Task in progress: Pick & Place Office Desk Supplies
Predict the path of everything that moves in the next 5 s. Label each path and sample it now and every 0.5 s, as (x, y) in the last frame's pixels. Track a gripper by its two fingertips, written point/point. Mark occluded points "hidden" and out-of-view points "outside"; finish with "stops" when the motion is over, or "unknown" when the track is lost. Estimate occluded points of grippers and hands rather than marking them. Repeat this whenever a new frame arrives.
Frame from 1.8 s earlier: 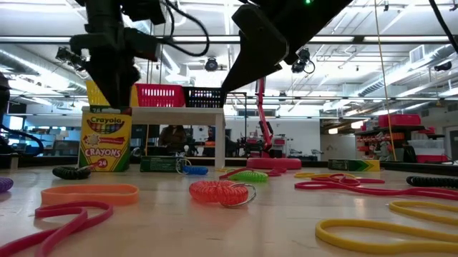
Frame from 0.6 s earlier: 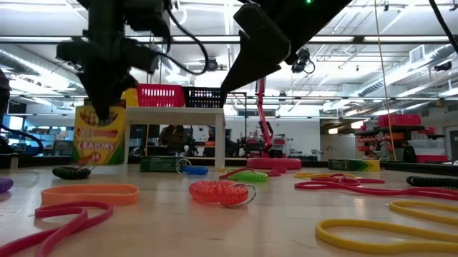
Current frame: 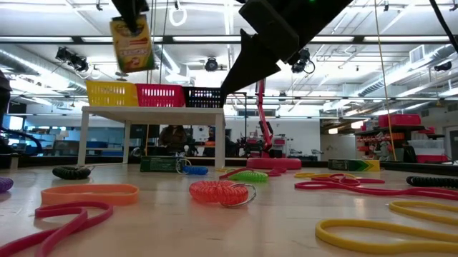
yellow Crayola crayon box: (132, 44) (161, 69) (166, 85) (168, 89) (169, 90) stops
robot's left gripper: (137, 36)/(135, 33) (164, 60)/(162, 59) (171, 78)/(169, 78) (171, 84)/(169, 83) (173, 84)/(171, 83) (174, 83)/(173, 83) (174, 83)/(172, 83) (175, 83)/(172, 83) (174, 75)/(171, 77) (171, 49)/(171, 49) (180, 53)/(180, 52)
robot's right gripper: (224, 91)/(225, 91) (223, 92)/(225, 91) (222, 92)/(224, 92) (222, 92)/(224, 92) (222, 92)/(224, 92) (222, 92)/(224, 92) (222, 92)/(224, 92) (222, 92)/(224, 92) (222, 93)/(224, 92) (216, 112)/(217, 112) (235, 89)/(236, 90)

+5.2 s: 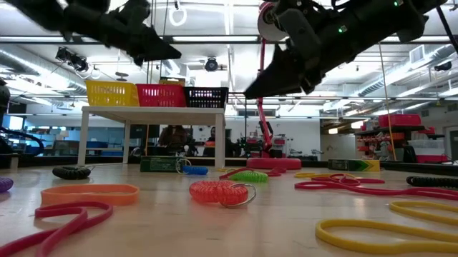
black coil keychain: (72, 173) (72, 173) (72, 173) (77, 172) (81, 172) (92, 140) (108, 91) (122, 59) (122, 69) hidden hidden
robot's left gripper: (180, 55)/(180, 55) (175, 53)/(174, 53) (133, 82)/(130, 81) (63, 159)/(35, 164) (77, 167)/(57, 174) (68, 172)/(57, 176) (111, 73)/(110, 73) (118, 52)/(119, 52) (129, 69)/(130, 69) (123, 89)/(125, 90) (123, 75)/(126, 75)
robot's right gripper: (247, 96)/(247, 96) (271, 98)/(271, 98) (294, 114)/(295, 115) (293, 112)/(294, 112) (293, 111)/(294, 112) (293, 112)/(294, 112) (293, 112)/(294, 112) (293, 111)/(293, 111) stops

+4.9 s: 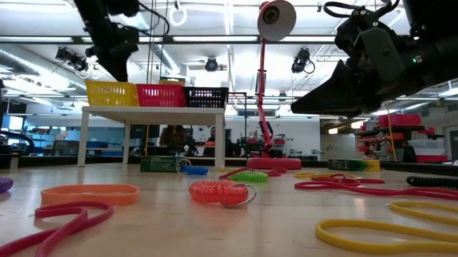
red rubber band: (277, 171) (277, 171) (277, 171) (277, 171) (277, 171) (277, 171) (269, 160) (257, 138) (235, 91) (216, 63) (212, 81)
robot's left gripper: (123, 82)/(126, 83) (137, 57)/(138, 55) (147, 64)/(147, 64) (148, 77)/(148, 77) stops
robot's right gripper: (292, 108)/(292, 108) (290, 109)/(290, 110) (282, 134)/(282, 134) (274, 150)/(284, 150) (277, 167)/(288, 167) (279, 168)/(281, 168) (271, 160)/(272, 160) (251, 119)/(252, 119) (235, 56)/(235, 56) (224, 38)/(224, 38) (212, 61)/(213, 61)

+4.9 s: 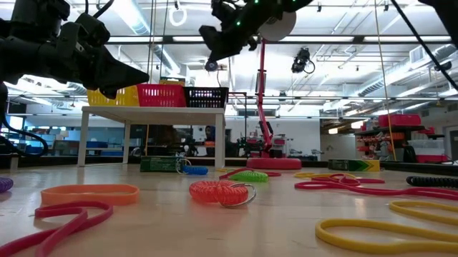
red rubber band: (213, 80) (208, 84) (205, 88) hidden hidden hidden hidden hidden hidden hidden hidden
robot's right gripper: (212, 60)/(213, 60) (208, 62)/(208, 62) (207, 74)/(208, 74) (206, 73)/(214, 72) (208, 46)/(208, 46) (230, 63)/(231, 64) (267, 66)/(267, 67) (285, 83)/(285, 84) (286, 87)/(286, 88) stops

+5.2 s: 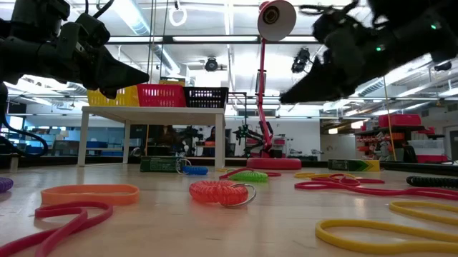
yellow rubber band: (323, 176) (323, 176) (323, 176) (323, 176) (324, 176) (323, 175) (302, 159) (269, 106) (238, 52) (212, 46) (210, 66)
robot's right gripper: (281, 101)/(281, 101) (293, 119)/(293, 120) (271, 146)/(278, 148) (271, 161)/(274, 157) (309, 174)/(313, 171) (308, 178)/(311, 176) (297, 152)/(297, 152) (260, 78)/(261, 79) (231, 13)/(231, 13) (222, 27)/(222, 27) (206, 62)/(207, 62)

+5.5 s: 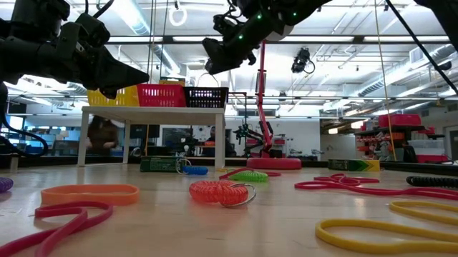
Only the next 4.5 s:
purple coil keychain: (1, 185) (1, 185) (1, 185) (1, 185) (1, 185) (1, 185) (10, 184) (5, 180) (84, 75) (112, 64)
robot's left gripper: (148, 77)/(148, 77) (148, 77)/(148, 77) (148, 77)/(148, 77) (149, 76)/(148, 75) (135, 100)/(127, 95) (59, 138)/(14, 132) (33, 185)/outside (9, 191)/outside (100, 72)/(99, 72) (130, 45)/(130, 45)
robot's right gripper: (211, 72)/(212, 72) (217, 57)/(226, 57) (247, 64)/(249, 64) (283, 83)/(283, 84) (284, 85)/(284, 86) (285, 89)/(285, 90) stops

